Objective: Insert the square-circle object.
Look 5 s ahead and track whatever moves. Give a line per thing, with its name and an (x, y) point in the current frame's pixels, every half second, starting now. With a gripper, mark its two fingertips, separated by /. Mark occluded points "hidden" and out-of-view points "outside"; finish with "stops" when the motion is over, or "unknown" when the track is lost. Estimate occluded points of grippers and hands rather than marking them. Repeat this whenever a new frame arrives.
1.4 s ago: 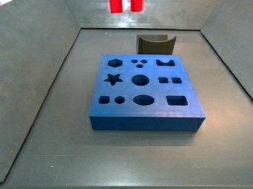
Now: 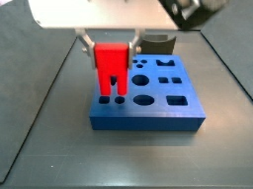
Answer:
red square-circle peg: (112, 67) (113, 73) (113, 77) (112, 79) (111, 86) (110, 93) (110, 94) (109, 95) (110, 95) (113, 92) (113, 91)
gripper: (122, 65)/(102, 65) (125, 75)/(105, 74) (123, 76)/(103, 76) (120, 80)/(101, 78) (121, 92)/(103, 89) (119, 93)/(101, 92) (119, 94)/(100, 92) (118, 95)/(100, 94) (119, 95)/(100, 93) (122, 91)/(104, 89) (122, 91)/(104, 89)

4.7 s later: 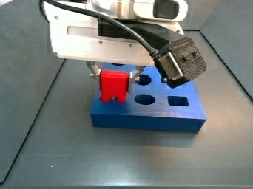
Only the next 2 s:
red square-circle peg: (114, 91) (113, 91) (110, 92) (108, 94) (105, 97)
blue shape-sorter board: (146, 90) (145, 90) (143, 91) (141, 92) (139, 92)
gripper: (123, 90)/(105, 88) (121, 91)/(104, 89) (119, 92)/(101, 90) (117, 94)/(99, 92) (113, 97)/(96, 95)

